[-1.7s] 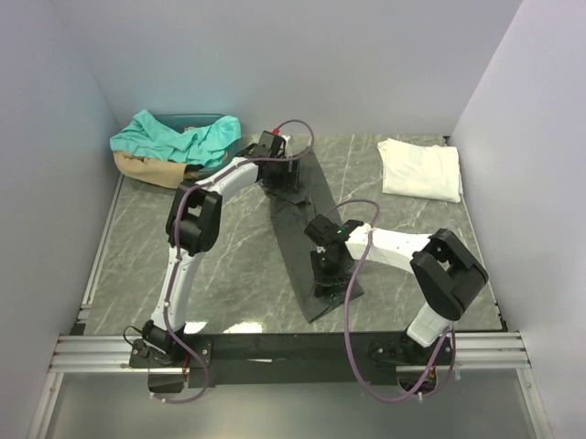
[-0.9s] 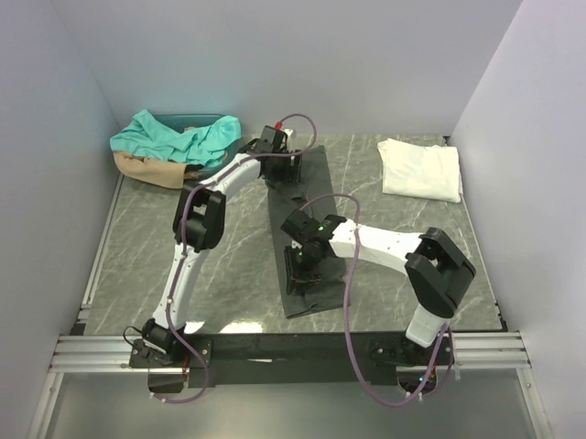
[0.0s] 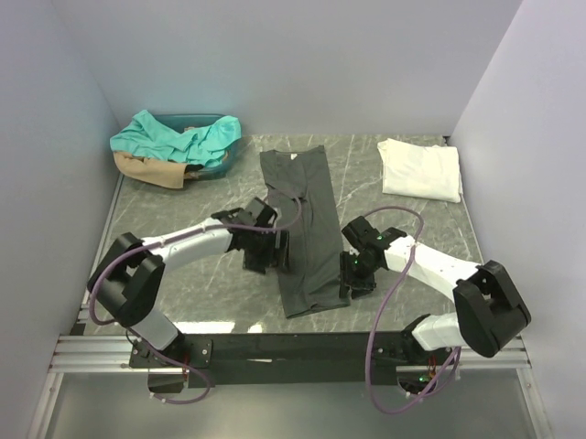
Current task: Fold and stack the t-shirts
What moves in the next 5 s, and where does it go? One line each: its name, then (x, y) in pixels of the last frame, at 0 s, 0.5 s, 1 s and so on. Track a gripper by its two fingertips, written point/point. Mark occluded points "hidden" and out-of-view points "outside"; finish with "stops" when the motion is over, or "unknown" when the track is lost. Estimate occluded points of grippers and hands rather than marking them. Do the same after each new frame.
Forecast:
dark grey t-shirt: (305, 228) (305, 228) (305, 228) (305, 228) (305, 229) (305, 229) (303, 221) (301, 211) (301, 205) (302, 202) (301, 198)
robot's left gripper: (266, 272)/(289, 271) (278, 298)/(302, 296) (275, 310)/(299, 308) (284, 314)/(293, 313) (287, 314)/(287, 314) (283, 311)/(283, 311) (282, 290)/(282, 290) (276, 268)/(276, 268) (273, 242)/(273, 242) (272, 221)/(272, 221) (265, 210)/(275, 207)
robot's right gripper: (340, 295)/(351, 296) (337, 296)/(348, 297) (334, 300)/(345, 300) (335, 302)/(343, 303) (340, 305)/(342, 305) (343, 307)/(343, 307) (341, 286)/(341, 286) (336, 258)/(336, 258) (332, 232)/(332, 232) (329, 213)/(329, 213) (328, 196)/(332, 197)

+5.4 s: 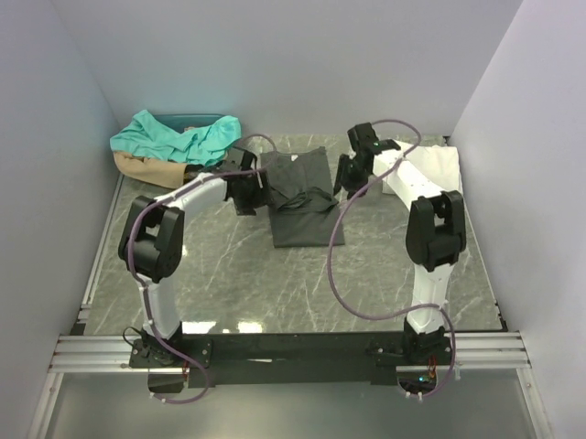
dark grey t-shirt: (301, 198) (301, 198) (301, 199) (300, 203) (299, 212) (297, 219) stops
robot's left gripper: (257, 214)/(276, 207) (272, 242)/(287, 237) (280, 244)/(282, 243) (284, 250)/(284, 250) (286, 260)/(286, 260) (275, 269)/(275, 269) (273, 270)/(274, 270) (273, 270)/(274, 270) (274, 270)/(275, 270) (275, 270)/(276, 270) (268, 273)/(276, 271)
robot's right gripper: (334, 194)/(346, 197) (330, 217)/(339, 218) (321, 214)/(329, 215) (316, 209)/(322, 210) (308, 183)/(313, 185) (312, 222)/(318, 223) (286, 239)/(292, 240) (286, 241)/(292, 242) (288, 226)/(294, 227) (282, 200)/(288, 201) (319, 194)/(330, 198)

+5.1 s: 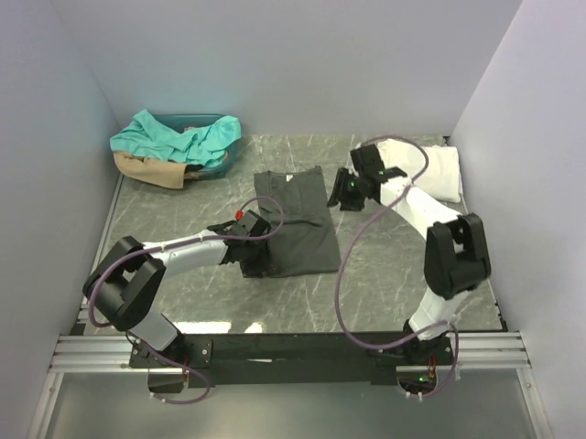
dark grey t-shirt: (297, 222) (297, 222) (297, 222) (295, 225) (292, 234) (289, 244) (287, 249) (287, 244) (286, 242) (285, 239) (287, 233)
robot's left gripper: (262, 275)/(274, 272) (260, 277)/(273, 273) (269, 275)/(281, 270) (277, 276)/(277, 276) (267, 247)/(267, 247) (259, 284)/(259, 284) (256, 280)/(256, 280) (252, 255)/(252, 255) (248, 240)/(248, 240) (246, 230)/(247, 229) (226, 222)/(243, 209)
robot's right gripper: (328, 206)/(339, 209) (337, 266)/(348, 269) (333, 264)/(343, 267) (333, 271)/(333, 271) (336, 239)/(336, 239) (338, 275)/(338, 275) (334, 262)/(334, 262) (328, 235)/(328, 235) (321, 219)/(321, 219) (315, 209)/(315, 209) (320, 182)/(343, 190)

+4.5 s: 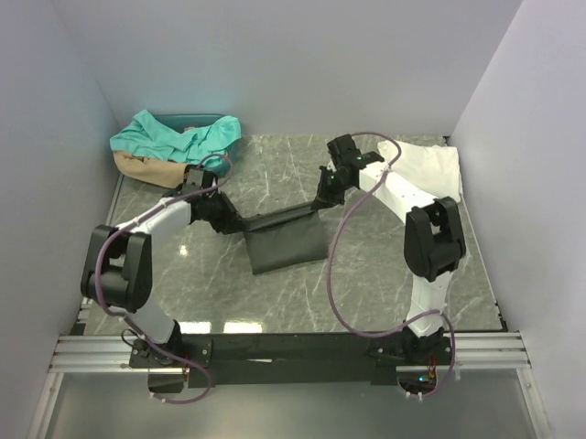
robot's left gripper: (244, 229)/(247, 226) (226, 226)/(243, 212) (241, 234)/(258, 223) (253, 229)/(265, 222) (261, 228)/(261, 228) (251, 228)/(251, 228) (240, 246)/(247, 241) (231, 262)/(247, 251) (243, 256)/(251, 250) (251, 254)/(251, 254) (240, 257)/(257, 245)
robot's right gripper: (314, 208)/(314, 208) (322, 184)/(344, 192) (323, 212)/(343, 219) (322, 212)/(341, 219) (322, 216)/(342, 223) (322, 218)/(342, 225) (316, 221)/(335, 227) (303, 222)/(320, 226) (290, 232)/(307, 234) (287, 237)/(294, 237) (303, 229)/(303, 229)

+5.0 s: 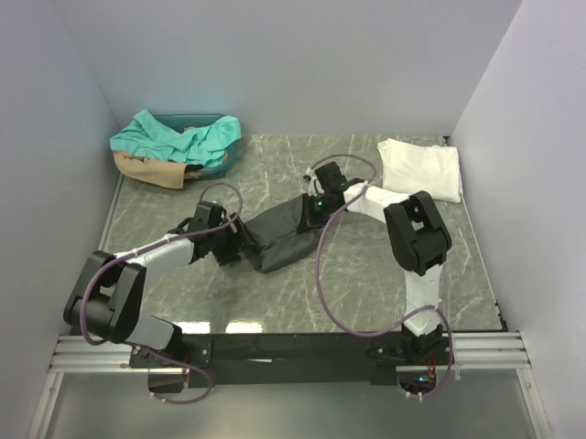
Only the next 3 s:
dark grey t-shirt: (281, 234) (331, 201) (378, 169) (402, 160) (419, 165) (424, 167) (424, 167)
robot's left gripper: (241, 257)/(258, 245) (235, 256)/(255, 243) (232, 262)/(252, 249) (231, 267)/(251, 254) (227, 268)/(247, 254) (219, 250)/(240, 236) (205, 236)/(227, 222)
robot's right gripper: (300, 231)/(300, 231) (349, 197)/(349, 197) (390, 153)/(390, 153) (419, 140)/(419, 140) (421, 156)/(439, 156) (425, 153)/(454, 158) (357, 195)/(386, 198)

